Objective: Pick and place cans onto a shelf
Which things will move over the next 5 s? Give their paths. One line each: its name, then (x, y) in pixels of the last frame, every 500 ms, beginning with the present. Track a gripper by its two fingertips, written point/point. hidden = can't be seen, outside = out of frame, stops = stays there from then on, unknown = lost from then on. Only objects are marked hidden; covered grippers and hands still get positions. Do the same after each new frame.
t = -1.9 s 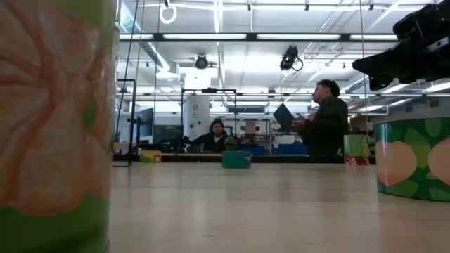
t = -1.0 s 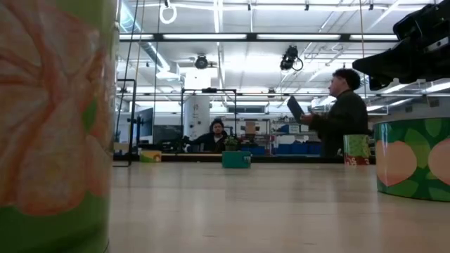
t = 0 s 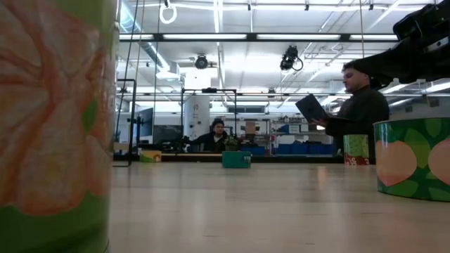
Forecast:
teal tuna can: (236, 160) (236, 160) (236, 160) (236, 160) (236, 160) (236, 160) (236, 160) (236, 160) (237, 160) (236, 160) (225, 144)
robot's left gripper: (108, 49)/(104, 47) (108, 49)/(104, 46) (107, 49)/(104, 46) (108, 49)/(104, 47) (107, 49)/(104, 47) (107, 49)/(104, 47) (107, 49)/(104, 47) (108, 49)/(104, 47) (114, 51)/(112, 50) (110, 12)/(107, 8) outside
robot's right gripper: (353, 66)/(352, 67) (353, 66)/(352, 67) (353, 66)/(352, 66) (348, 42)/(347, 43) (339, 46)/(339, 47) (317, 46)/(317, 53) (283, 68)/(282, 80) (240, 109)/(247, 112) (231, 156)/(239, 154) (224, 158)/(232, 157) (216, 143)/(220, 144)

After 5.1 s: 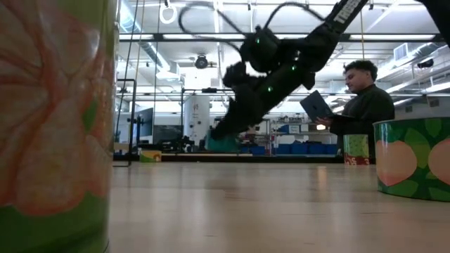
teal tuna can: (223, 141) (180, 154) (172, 162) (172, 162) (173, 162) (174, 162) (179, 162) hidden hidden hidden hidden
robot's left gripper: outside outside outside (158, 51)/(154, 35) (173, 108)/(164, 99) (174, 152)/(178, 151) (176, 158)/(176, 158) (89, 101)/(89, 101) (45, 108)/(45, 108) (40, 111)/(40, 111) (41, 112)/(42, 112)
robot's right gripper: (209, 135)/(212, 138) (159, 159)/(171, 158) (198, 94)/(205, 103) (277, 37)/(281, 52) (297, 39)/(296, 51) (308, 49)/(303, 61) (309, 48)/(303, 60) (303, 46)/(300, 58) (298, 42)/(300, 58) (297, 42)/(299, 57) (300, 38)/(301, 55)

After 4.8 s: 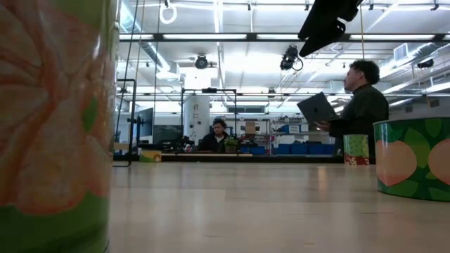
robot's left gripper: (36, 112)/(37, 112) (34, 113)/(34, 113) (26, 117)/(35, 121) (76, 66)/(86, 65) (158, 40)/(165, 36) (161, 92)/(169, 91) (157, 127)/(170, 130) (170, 120)/(180, 122) (164, 126)/(175, 130) (161, 134)/(172, 137) (162, 138)/(174, 141)
robot's right gripper: (299, 39)/(301, 56) (302, 37)/(302, 54) (305, 34)/(303, 54) (310, 14)/(305, 37) (315, 18)/(309, 40) (329, 35)/(320, 52) (298, 54)/(300, 67) (288, 65)/(292, 75) (291, 63)/(294, 73) (283, 57)/(288, 66) (272, 46)/(279, 55)

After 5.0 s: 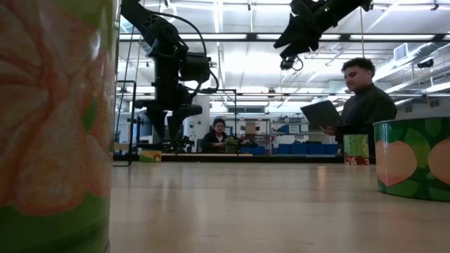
green oranges can: (55, 124) (55, 124) (55, 124) (55, 124) (55, 124) (60, 124) (71, 122) stops
robot's left gripper: (162, 138)/(174, 141) (148, 139)/(161, 142) (148, 131)/(160, 135) (153, 134)/(168, 135) (157, 138)/(174, 140) (158, 139)/(171, 143) (160, 145)/(171, 146) (158, 150)/(170, 149) (154, 147)/(165, 147) (154, 157)/(166, 158) (166, 154)/(167, 154)
robot's right gripper: (272, 46)/(279, 55) (268, 37)/(274, 47) stops

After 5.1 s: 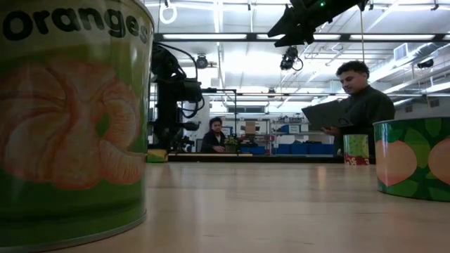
short yellow and green can: (156, 155) (164, 140) (179, 98) hidden hidden hidden hidden hidden hidden hidden hidden
robot's left gripper: (169, 152)/(169, 152) (178, 135)/(179, 135) (195, 95)/(195, 95) (172, 25)/(172, 25) (86, 48)/(86, 47) (100, 114)/(100, 114) (104, 123)/(106, 123) (103, 127)/(108, 127) (135, 79)/(145, 73) outside (112, 4)/outside
robot's right gripper: (267, 35)/(274, 45) (267, 35)/(274, 45) (265, 30)/(274, 45) (264, 21)/(271, 37) (279, 11)/(281, 30) (284, 15)/(286, 34) (288, 18)/(289, 38) (292, 26)/(294, 45) (306, 23)/(302, 46) outside/(307, 26) outside/(340, 29)

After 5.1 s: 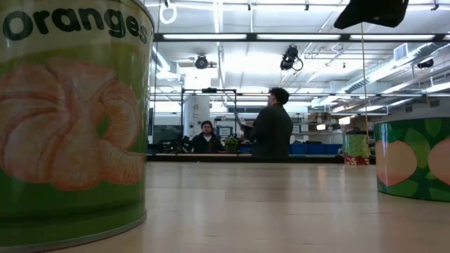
green oranges can: (72, 121) (87, 116) (91, 110) (48, 97) (6, 84) (1, 99) stops
robot's left gripper: (113, 23)/outside (121, 68)/(119, 46) (138, 39)/(138, 39) (48, 2)/(48, 2) (9, 47)/(9, 47) outside outside outside outside outside outside
robot's right gripper: outside/(337, 29) outside/(330, 19) outside outside/(289, 9) outside/(298, 3) outside outside outside/(332, 18) outside outside outside

